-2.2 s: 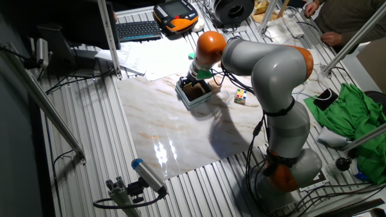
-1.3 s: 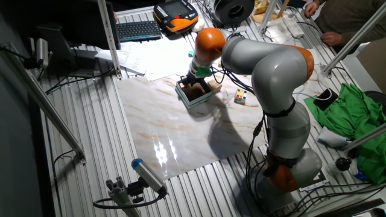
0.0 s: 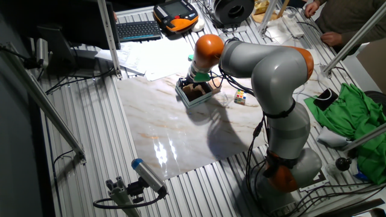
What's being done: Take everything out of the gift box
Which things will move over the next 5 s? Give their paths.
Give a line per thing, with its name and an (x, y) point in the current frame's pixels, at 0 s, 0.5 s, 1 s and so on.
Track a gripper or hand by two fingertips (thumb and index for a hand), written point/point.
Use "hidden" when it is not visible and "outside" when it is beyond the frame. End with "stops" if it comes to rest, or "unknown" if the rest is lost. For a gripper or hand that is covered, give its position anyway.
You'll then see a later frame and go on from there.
wooden block: (189, 89) (189, 89) (189, 89) (188, 89) (188, 89) (188, 89) (190, 87) (194, 83) (201, 78) (209, 76) (210, 76)
human hand on the left: (311, 14)/(307, 17) (311, 14)/(306, 17) outside outside outside outside outside (283, 36)/(276, 37) (306, 32)/(300, 35) (314, 30)/(309, 34) (317, 30)/(313, 33)
human hand on the right: (326, 33)/(321, 37) (326, 33)/(321, 37) (305, 29)/(300, 33) outside outside outside outside (290, 36)/(283, 39) (327, 36)/(323, 39) (331, 45)/(327, 48) (333, 48)/(329, 51)
gripper: (181, 89)/(192, 88) (181, 88)/(193, 87) (181, 88)/(192, 87) (180, 90)/(192, 89) (181, 88)/(192, 87) (182, 89)/(190, 88) (183, 88)/(191, 86) (188, 84)/(195, 82) (196, 77)/(203, 75) (204, 75)/(211, 73) (209, 75)/(216, 73)

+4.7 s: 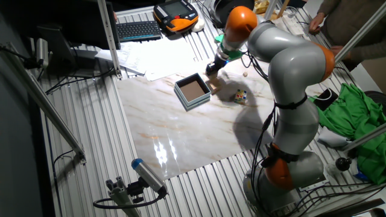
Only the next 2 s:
wooden block: (213, 76) (209, 76) (206, 77) stops
gripper: (207, 75)/(214, 73) (208, 75)/(215, 73) (203, 74)/(213, 72) (201, 75)/(207, 73) (206, 79)/(207, 79)

